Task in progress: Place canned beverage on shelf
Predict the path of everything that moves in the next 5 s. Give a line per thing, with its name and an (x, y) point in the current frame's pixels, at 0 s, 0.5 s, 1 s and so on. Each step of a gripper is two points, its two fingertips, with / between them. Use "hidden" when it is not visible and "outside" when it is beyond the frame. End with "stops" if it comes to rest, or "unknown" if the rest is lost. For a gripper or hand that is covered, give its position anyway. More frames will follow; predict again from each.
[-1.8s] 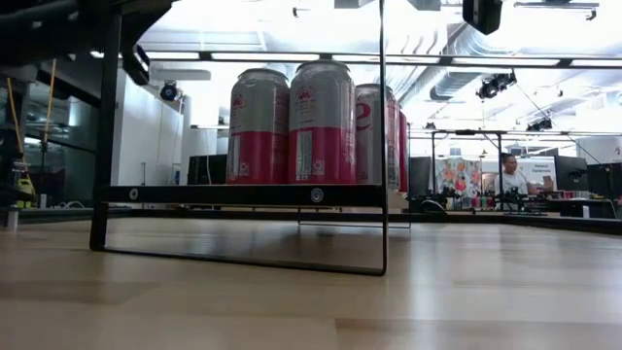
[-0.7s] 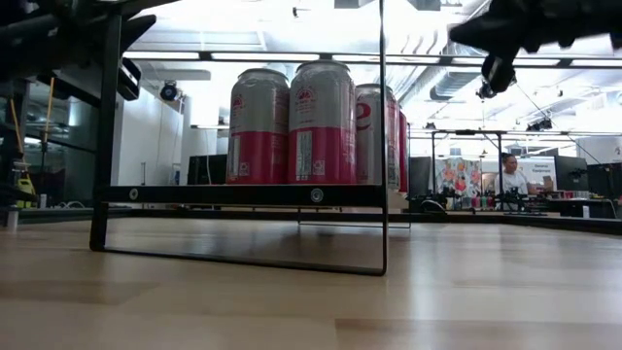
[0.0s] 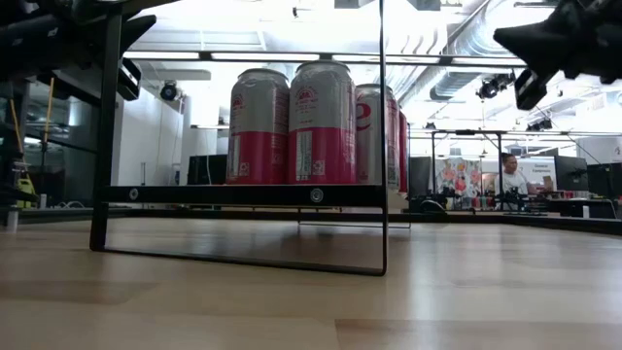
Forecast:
robot's left gripper: (156, 18)/(155, 17) (156, 18)/(155, 18) (157, 24)/(156, 24) (149, 26)/(148, 25) (151, 53)/(150, 52) stops
robot's right gripper: (494, 33)/(494, 33) (498, 88)/(498, 88) stops

